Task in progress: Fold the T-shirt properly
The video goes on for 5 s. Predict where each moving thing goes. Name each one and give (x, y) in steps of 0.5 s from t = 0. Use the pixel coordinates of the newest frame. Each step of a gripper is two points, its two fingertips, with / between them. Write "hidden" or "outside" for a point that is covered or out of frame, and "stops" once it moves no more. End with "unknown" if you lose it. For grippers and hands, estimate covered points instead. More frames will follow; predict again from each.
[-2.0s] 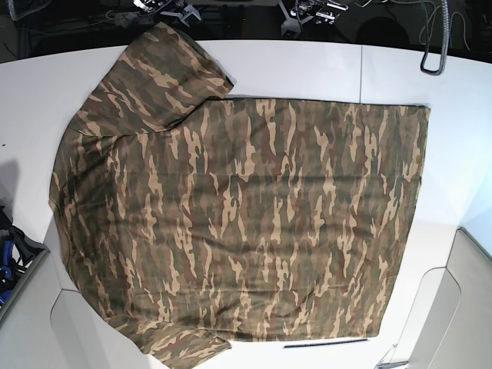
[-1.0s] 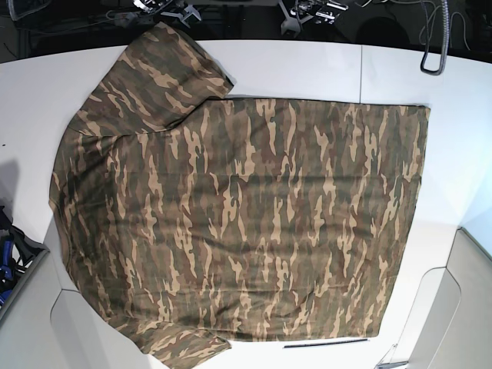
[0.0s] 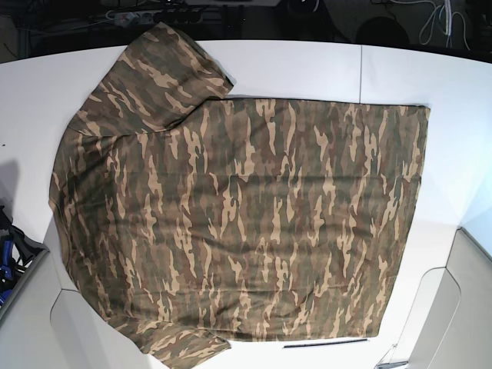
robot's left gripper: outside outside (370, 12)/(362, 9) (409, 55)/(400, 52) (424, 93)/(399, 86) (445, 108)/(419, 104) (426, 120)/(404, 119) (423, 126)/(401, 124) (408, 122)/(407, 122) (410, 126)/(408, 126) (412, 138)/(411, 138)
robot's right gripper: outside outside outside (141, 33)/(133, 37) (101, 69)/(82, 72) (100, 78)/(85, 78) (102, 81)/(88, 80) (145, 76)/(131, 76) (139, 74)/(139, 74) (129, 67)/(129, 67) (112, 97)/(112, 97)

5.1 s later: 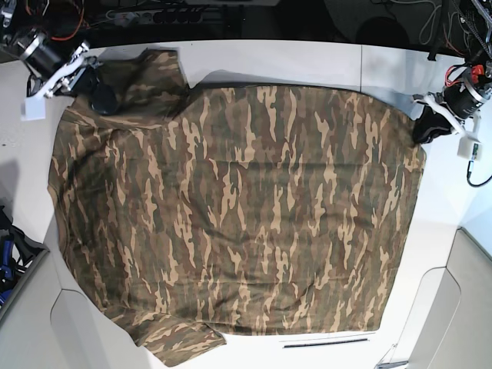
camouflage T-shirt: (228, 200) (222, 238) (220, 253) (220, 255) (220, 255) (220, 255) (220, 255) (220, 255) (220, 255) (226, 249) (232, 215)
robot's left gripper: (413, 142)/(411, 141) (427, 192)/(425, 192) (416, 212)/(415, 212) (412, 224)/(409, 224) (421, 209)/(405, 213) (427, 190)/(414, 196) (417, 193)/(402, 200) (403, 195)/(386, 201) (392, 197)/(390, 197) (406, 190)/(405, 190) (416, 148)/(415, 148)
robot's right gripper: (109, 109)/(109, 109) (92, 175)/(91, 175) (82, 215)/(82, 215) (89, 240)/(89, 240) (101, 239)/(84, 231) (58, 195)/(44, 184) (55, 170)/(42, 159) (68, 182)/(56, 170) (75, 180)/(74, 180) (85, 170)/(85, 169) (83, 125)/(82, 125)

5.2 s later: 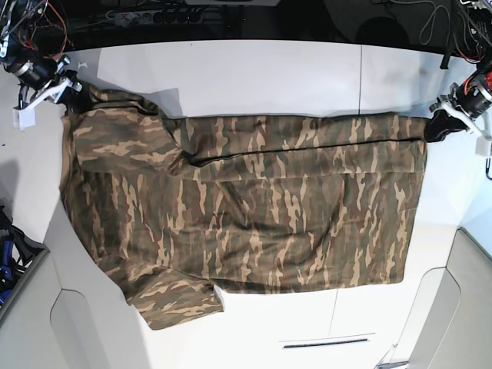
camouflage T-shirt: (234, 201) (229, 171) (227, 166) (226, 165) (226, 165) (226, 165) (226, 165) (226, 165) (227, 165) (228, 164) (226, 150)
robot's left gripper: (427, 139)/(426, 139) (438, 118)/(437, 118) (438, 114)/(432, 112) (446, 114)/(437, 112) (483, 145)/(467, 145) (465, 199)/(445, 198) (439, 215)/(422, 220) (406, 224)/(390, 230) (400, 225)/(392, 228) (398, 233)/(397, 234) (420, 223)/(419, 223)
robot's right gripper: (83, 108)/(82, 107) (59, 90)/(58, 89) (60, 79)/(59, 79) (39, 94)/(28, 87) outside (50, 222)/(34, 214) (52, 220)/(39, 209) (71, 224)/(58, 213) (101, 225)/(93, 221) (101, 221)/(100, 221) (89, 228)/(88, 227)

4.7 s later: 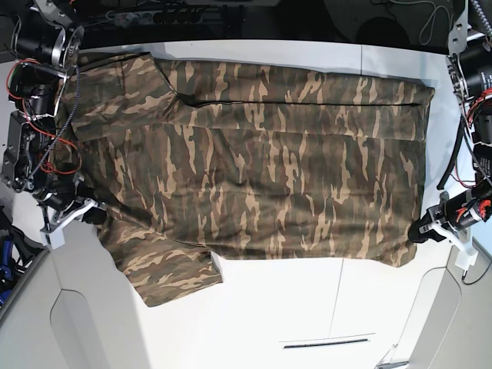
camouflage T-shirt: (229, 164) (224, 141) (218, 132) (212, 123) (212, 123) (214, 120) (215, 115) (217, 110) stops
robot's left gripper: (411, 240)/(410, 241) (421, 198)/(420, 198) (413, 169)/(412, 169) (414, 167)/(412, 166) (405, 161)/(404, 161) (405, 161)/(404, 161) (414, 158)/(413, 157) (410, 137)/(409, 135) (413, 137)/(403, 128) (445, 165)/(432, 157) (470, 173)/(454, 166)
robot's right gripper: (102, 220)/(101, 220) (85, 207)/(84, 207) (66, 157)/(65, 156) (66, 211)/(45, 204) (125, 216)/(103, 212) (154, 209)/(153, 209) (116, 202)/(116, 202) (73, 147)/(73, 147) (88, 111)/(64, 110) (28, 124)/(22, 124) (49, 103)/(49, 103)

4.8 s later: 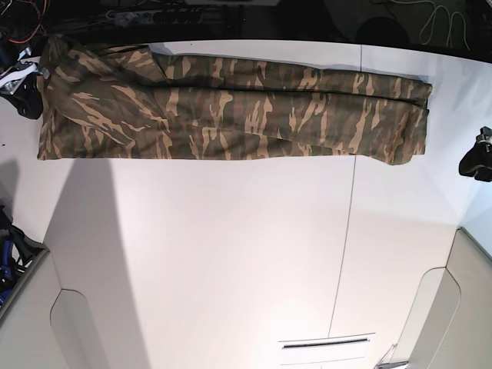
camouflage T-shirt: (218, 106) (218, 109) (223, 123) (226, 129) (226, 129) (234, 132) (247, 138) (249, 144) (230, 144) (218, 143) (218, 144)
robot's left gripper: (475, 179)/(459, 172) (449, 140)/(431, 135) (438, 134)/(419, 131) (434, 116)/(417, 115) (433, 116)/(415, 115) (418, 114)/(410, 114) (428, 141)/(426, 141) (437, 175)/(434, 174) (354, 172)/(351, 169) (309, 173)/(285, 156) (292, 176)/(267, 161)
robot's right gripper: (35, 114)/(34, 114) (76, 96)/(76, 96) (84, 140)/(84, 140) (84, 141)/(84, 141) (88, 143)/(88, 143) (75, 148)/(75, 148) (55, 158)/(55, 157) (51, 155)/(51, 155) (51, 155)/(51, 155) (50, 149)/(50, 149) (70, 141)/(54, 133)

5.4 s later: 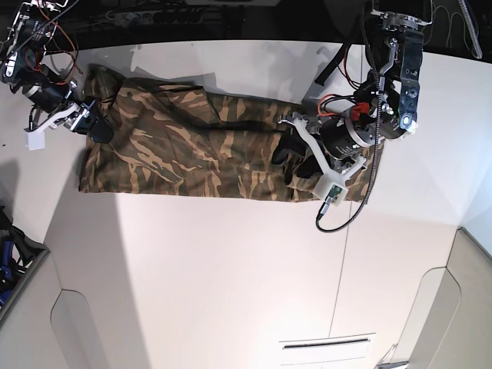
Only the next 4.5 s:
camouflage T-shirt: (218, 144) (221, 144) (175, 154) (138, 170) (174, 182) (201, 175) (219, 166) (228, 162) stops
robot's left gripper: (293, 175)/(267, 161) (293, 174)/(268, 160) (319, 186)/(293, 170) (339, 160)/(314, 146) (319, 143)/(294, 134) (318, 145)/(293, 135) (326, 147)/(302, 139) (330, 161)/(324, 157) (245, 122)/(239, 117) (249, 118)/(244, 114)
robot's right gripper: (110, 137)/(96, 131) (121, 132)/(120, 132) (81, 149)/(80, 149) (25, 190)/(23, 189) (119, 224)/(117, 225) (228, 180)/(226, 182) (288, 130)/(271, 162) (235, 209)/(235, 209) (182, 244)/(182, 244) (191, 203)/(190, 203)

